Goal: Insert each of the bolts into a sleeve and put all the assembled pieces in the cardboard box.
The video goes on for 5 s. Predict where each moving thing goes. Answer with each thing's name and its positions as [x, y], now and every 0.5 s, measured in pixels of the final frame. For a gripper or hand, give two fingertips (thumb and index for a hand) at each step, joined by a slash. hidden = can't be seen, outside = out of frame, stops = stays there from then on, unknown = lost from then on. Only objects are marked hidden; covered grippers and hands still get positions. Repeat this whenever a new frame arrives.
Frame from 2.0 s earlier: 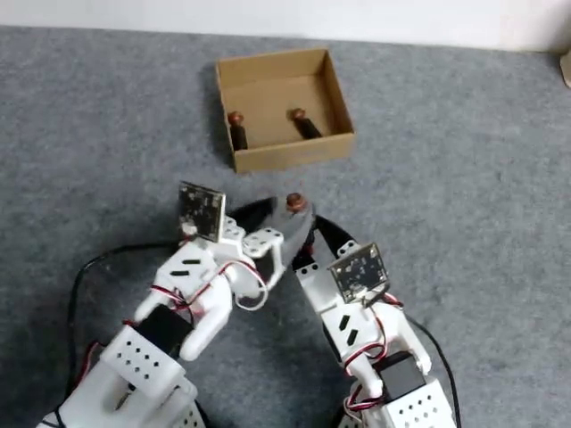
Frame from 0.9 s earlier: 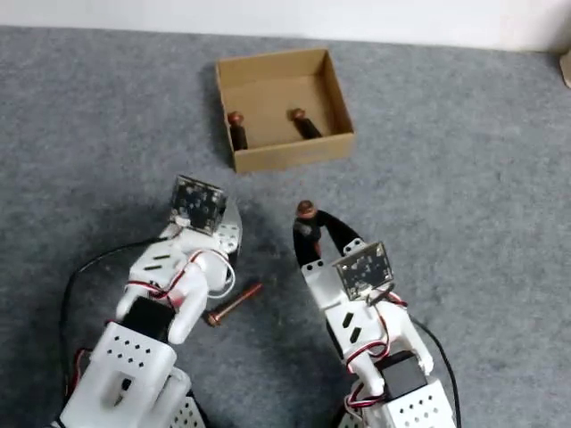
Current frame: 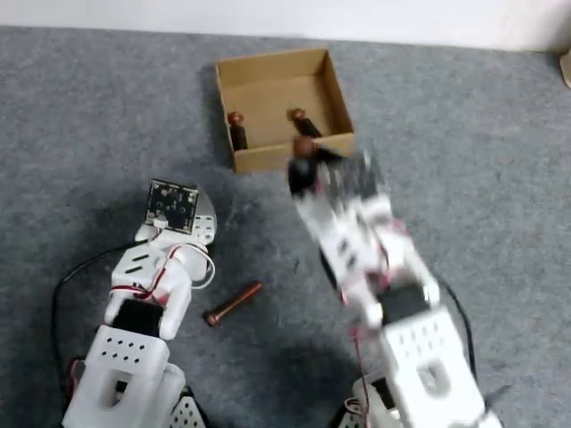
cardboard box: [284, 109] [283, 105] [284, 108] [284, 109] [284, 109] [284, 109] [294, 110] stops
copper bolt with black sleeve: [237, 133] [237, 128] [237, 132] [237, 133] [237, 133] [237, 133] [249, 128] stops
copper bolt with black sleeve: [306, 126] [303, 120] [305, 125] [306, 126] [306, 126] [306, 126] hidden [322, 126] stops
copper bolt: [310, 162] [310, 84] [324, 73] [325, 84] [323, 98] hidden hidden [336, 125] stops
black sleeve: [310, 166] hidden hidden hidden hidden hidden hidden [337, 128] stops
left gripper: [193, 186]/[202, 187] [193, 183]/[199, 183] [193, 185]/[200, 185] [193, 184]/[200, 185] [194, 183]/[201, 185] [194, 183]/[201, 185] [194, 182]/[201, 185] [194, 182]/[201, 185] [172, 177]/[180, 180] [88, 177]/[96, 179] [85, 181]/[93, 181]
right gripper: [296, 161]/[317, 151] [300, 84]/[317, 76] [314, 73]/[331, 66] [315, 84]/[332, 77] [314, 98]/[330, 92] [312, 113]/[328, 107] [317, 110]/[371, 101] [330, 77]/[417, 57] [300, 165]/[408, 107] [242, 252]/[309, 189] [226, 294]/[266, 235]
hand on the right: outside outside outside outside [364, 385]/[318, 379] [352, 374]/[307, 366] [412, 409]/[357, 403] outside outside outside outside

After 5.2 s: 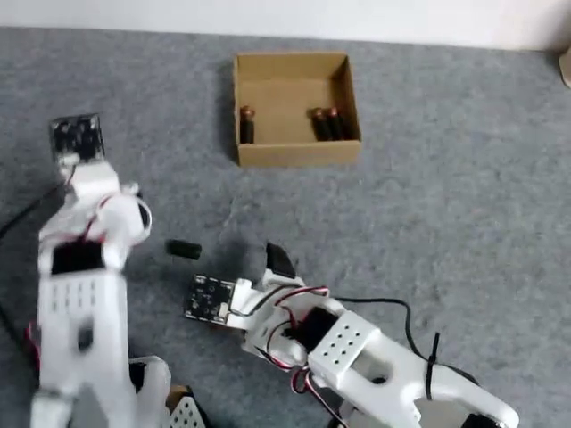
left gripper: [109, 183]/[118, 183] [41, 166]/[50, 166] [41, 173]/[50, 173] [42, 180]/[50, 180] [42, 185]/[50, 184] [42, 185]/[50, 184] [42, 185]/[50, 184] [42, 185]/[50, 184] [42, 185]/[50, 184] [91, 214]/[98, 219] [152, 251]/[157, 263]
right gripper: [233, 300]/[269, 243] [199, 270]/[239, 213] [187, 264]/[221, 217] [174, 258]/[202, 221] [171, 254]/[194, 223] [175, 256]/[196, 229] [176, 255]/[190, 237] [178, 257]/[185, 240] [178, 255]/[185, 239] [224, 239]/[233, 225] [280, 220]/[292, 207]

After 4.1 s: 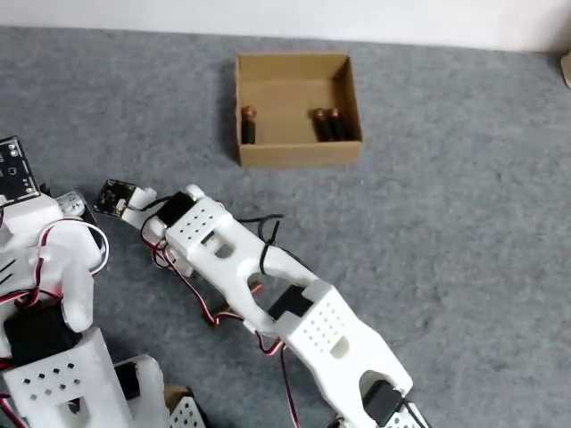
copper bolt: [233, 304] hidden hidden hidden hidden hidden hidden hidden [219, 265] stops
left gripper: [42, 185]/[50, 184] [103, 221]/[109, 228] [164, 258]/[169, 272] [225, 295]/[228, 317] [217, 292]/[222, 310] [209, 289]/[216, 304] [206, 285]/[215, 288] [204, 279]/[213, 271] [202, 272]/[207, 262] [199, 267]/[204, 257] [197, 265]/[203, 255]
right gripper: [178, 255]/[186, 239] [235, 235]/[244, 221] [291, 216]/[303, 203] [348, 196]/[362, 185] [348, 205]/[363, 194] [349, 213]/[363, 202] [348, 220]/[362, 209] [347, 225]/[361, 214] stops

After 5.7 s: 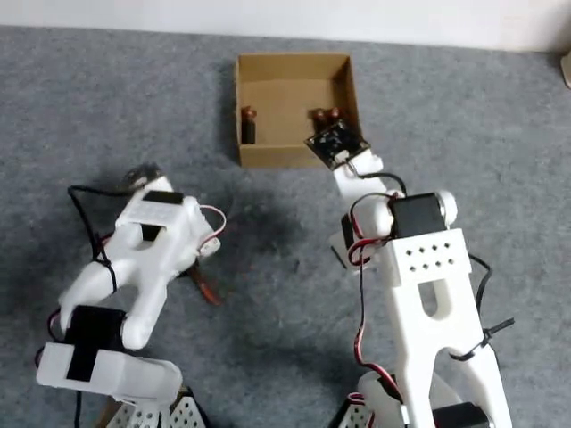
copper bolt: [200, 279] [201, 219] [201, 159] [248, 186] [267, 196] [270, 199] [273, 204] [274, 206] [279, 213] [285, 226] [289, 239]
black sleeve: hidden hidden [315, 238] [292, 246] [286, 248] [286, 248] [293, 243] [294, 243] [292, 248] stops
left gripper: [186, 268]/[195, 261] [185, 206]/[201, 202] [185, 144]/[207, 142] [236, 170]/[256, 168] [256, 182]/[276, 178] [259, 185]/[278, 181] [261, 188]/[280, 185] [261, 190]/[281, 187] [266, 198]/[285, 195] [268, 208]/[298, 211] [268, 217]/[315, 229]
right gripper: [348, 225]/[362, 214] [328, 231]/[344, 220] [307, 237]/[327, 227] [280, 247]/[299, 235] [274, 250]/[294, 237] [274, 250]/[294, 237] [281, 245]/[301, 233] [281, 245]/[301, 233] [280, 249]/[300, 237] stops

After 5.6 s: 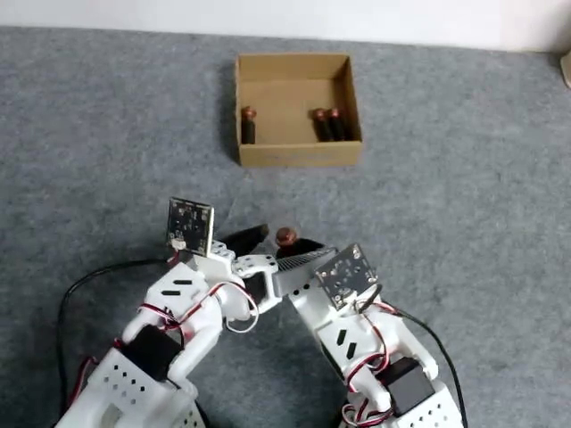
copper bolt: [294, 256] [291, 257] [291, 256] [295, 252] [295, 253] [295, 255] [295, 255] [309, 244] [332, 185] [342, 71] [326, 102]
black sleeve: [293, 251] [291, 256] [292, 257] [295, 253] [295, 255] [295, 257] [295, 258] [309, 247] [333, 188] [343, 75] hidden
left gripper: [267, 227]/[335, 250] [244, 225]/[280, 236] [232, 221]/[247, 232] [231, 210]/[243, 231] [208, 177]/[219, 189] [185, 143]/[194, 147] [164, 164]/[186, 167] [188, 190]/[212, 193] [194, 194]/[217, 196] stops
right gripper: [280, 251]/[300, 239] [278, 255]/[298, 243] [278, 255]/[298, 244] [282, 251]/[302, 239] [282, 254]/[302, 242] [282, 256]/[302, 245] [282, 257]/[302, 245] [295, 245]/[315, 235] [319, 184]/[341, 174] [332, 76]/[350, 69] [318, 105]/[334, 99]
hand on the right: outside outside outside outside outside outside outside outside outside [433, 397]/[364, 407] [394, 350]/[348, 358]

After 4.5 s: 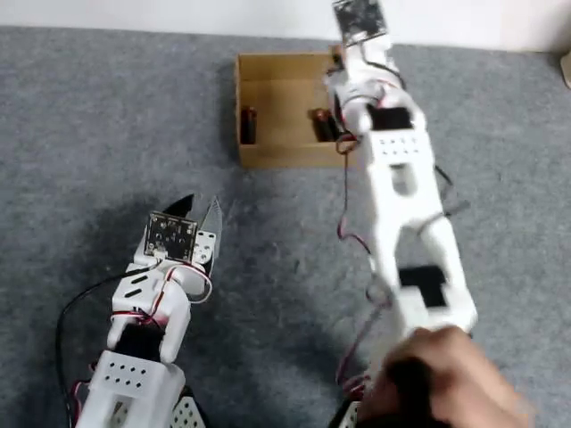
copper bolt with black sleeve: [322, 126] [322, 126] [316, 128] [309, 130] stops
copper bolt: [342, 71] [326, 102] [322, 108] [317, 114] stops
black sleeve: [343, 75] hidden hidden [314, 112] stops
left gripper: [194, 194]/[216, 196] [194, 194]/[216, 196] [194, 194]/[216, 197] [194, 194]/[217, 197] [194, 200]/[216, 203] [185, 218]/[205, 222] [170, 243]/[189, 249] [170, 262]/[188, 269] [177, 267]/[194, 275] [176, 272]/[192, 279] [170, 272]/[186, 279]
right gripper: [332, 76]/[350, 69] [318, 105]/[334, 99] [328, 94]/[359, 86] [338, 83]/[385, 73] [369, 54]/[443, 38] [408, 72]/[517, 53] [418, 171]/[521, 162] [404, 228]/[475, 231] [383, 262]/[420, 264] [378, 290]/[409, 292] [378, 295]/[409, 297]
hand on the right: [433, 397]/[364, 407] [394, 350]/[348, 358] outside outside outside outside outside outside outside outside outside

